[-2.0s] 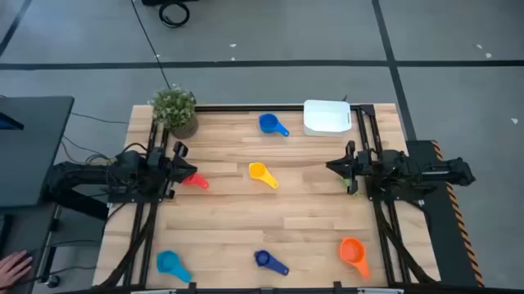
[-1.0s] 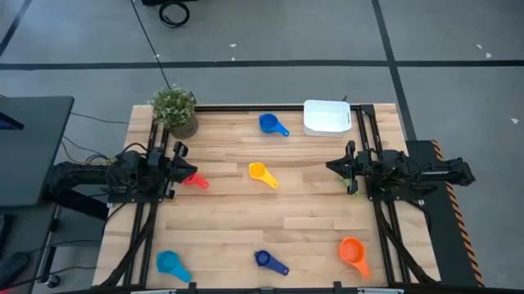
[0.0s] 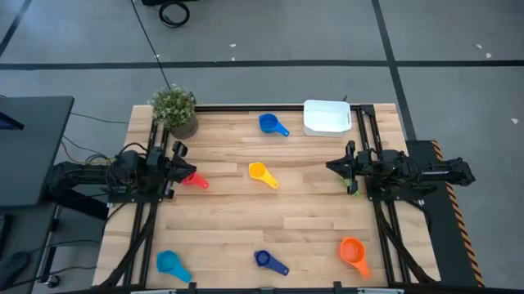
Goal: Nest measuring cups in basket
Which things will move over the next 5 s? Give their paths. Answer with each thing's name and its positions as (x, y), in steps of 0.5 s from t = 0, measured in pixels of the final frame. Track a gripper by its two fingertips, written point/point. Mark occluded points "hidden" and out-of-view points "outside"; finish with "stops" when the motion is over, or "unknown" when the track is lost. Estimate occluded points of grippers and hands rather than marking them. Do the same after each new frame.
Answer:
robot's left gripper: (198, 168)/(197, 170) (200, 160)/(200, 162) (210, 145)/(210, 145) (226, 158)/(226, 158) (237, 161)/(237, 161) (241, 141)/(243, 145) (251, 127)/(253, 132) (249, 110)/(252, 115) (255, 101)/(257, 106) (264, 123)/(265, 128) (268, 126)/(269, 131)
robot's right gripper: (326, 164)/(326, 162) (326, 164)/(326, 162) (326, 164)/(326, 162) (326, 163)/(326, 161) (336, 160)/(335, 158) (345, 149)/(345, 148) (358, 123)/(358, 122) (343, 109)/(344, 108) (331, 103)/(332, 102) stops

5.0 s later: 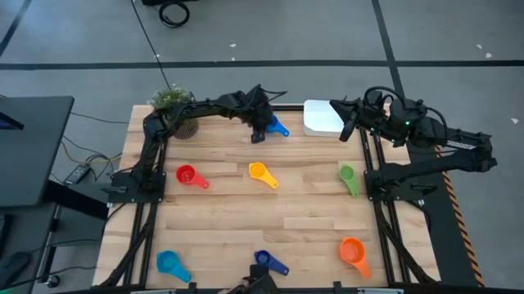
blue measuring cup: (273, 124) (271, 124) (269, 126) (266, 131) (264, 137) stops
robot's left gripper: (268, 126)/(269, 131) (265, 128)/(265, 134) (263, 130)/(263, 132) (263, 138)/(263, 139) (264, 148)/(265, 149) (263, 146)/(266, 151) (264, 136)/(267, 141) (260, 129)/(263, 134) (250, 139)/(251, 146) (234, 152)/(233, 160) (232, 157)/(231, 164)
robot's right gripper: (330, 101)/(330, 100) (330, 98)/(331, 97) (330, 98)/(331, 97) (329, 100)/(330, 99) (326, 105)/(327, 105) (326, 110)/(326, 110) (338, 139)/(339, 138) (361, 189)/(361, 188) (360, 209)/(360, 207) (351, 234)/(351, 227) (354, 240)/(353, 233)

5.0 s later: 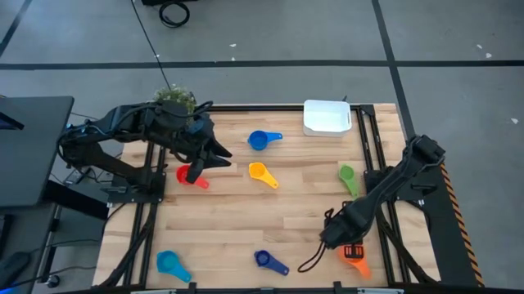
orange measuring cup: (354, 255) (355, 255) (352, 248) (328, 216) (312, 196) (309, 193) (306, 190) stops
robot's left gripper: (232, 157)/(231, 164) (232, 156)/(231, 164) (232, 157)/(232, 164) (233, 153)/(233, 160) (233, 150)/(233, 158) (233, 150)/(233, 157) (233, 149)/(234, 157) (225, 141)/(228, 148) (230, 133)/(233, 139) (250, 133)/(255, 138) (260, 139)/(265, 143)
robot's right gripper: (354, 240)/(353, 233) (351, 243)/(351, 236) (346, 233)/(346, 233) (328, 209)/(328, 209) (309, 175)/(309, 175) (308, 174)/(308, 174) (300, 178)/(300, 175) (292, 161)/(291, 157) (296, 139)/(295, 136) (314, 130)/(313, 127) (320, 127)/(319, 124)

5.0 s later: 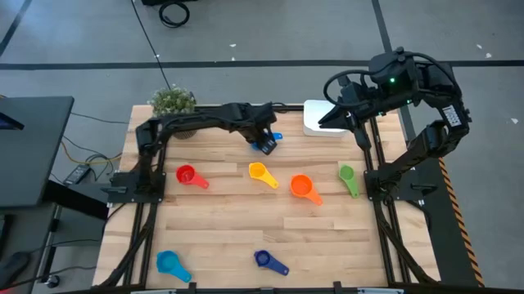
blue measuring cup: (263, 140) (263, 140) (263, 140) (264, 140) (265, 139) (269, 149) (287, 158) (301, 169) (305, 178) (304, 184) (302, 190)
robot's left gripper: (260, 139)/(265, 143) (265, 141)/(269, 145) (263, 143)/(268, 147) (266, 143)/(267, 144) (267, 142)/(267, 143) (266, 155)/(266, 156) (283, 163)/(283, 163) (295, 173)/(295, 173) (301, 186)/(301, 187) (299, 193)/(299, 194) (299, 190)/(299, 195)
robot's right gripper: (320, 127)/(319, 124) (320, 127)/(319, 124) (320, 127)/(319, 124) (320, 127)/(319, 124) (320, 127)/(320, 123) (342, 121)/(341, 117) (350, 120)/(349, 116) (353, 124)/(352, 121) stops

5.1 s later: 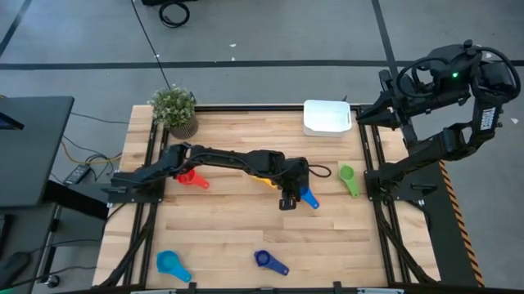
robot's left gripper: (299, 189)/(299, 194) (293, 173)/(293, 178) (254, 166)/(257, 170) (230, 168)/(234, 170) (194, 173)/(200, 173) (179, 182)/(184, 183) (181, 184)/(185, 187) (182, 180)/(186, 183) (182, 181)/(185, 185) (181, 182)/(184, 185) (182, 177)/(185, 180)
robot's right gripper: (357, 123)/(356, 120) (358, 129)/(357, 125) (357, 129)/(356, 125) (357, 129)/(356, 125) (356, 129)/(355, 125) (344, 127)/(343, 124) (337, 129)/(336, 125) (337, 128)/(336, 125) (335, 126)/(334, 123) stops

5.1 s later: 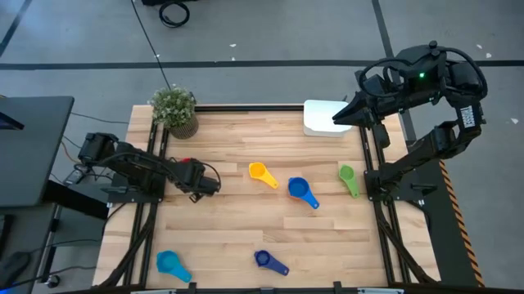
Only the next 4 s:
robot's left gripper: (181, 178)/(184, 181) (196, 171)/(200, 172) (201, 161)/(205, 160) (194, 159)/(198, 158) (193, 160)/(197, 159) (193, 163)/(197, 161) (190, 159)/(195, 160) (186, 167)/(190, 169) (188, 168)/(192, 171)

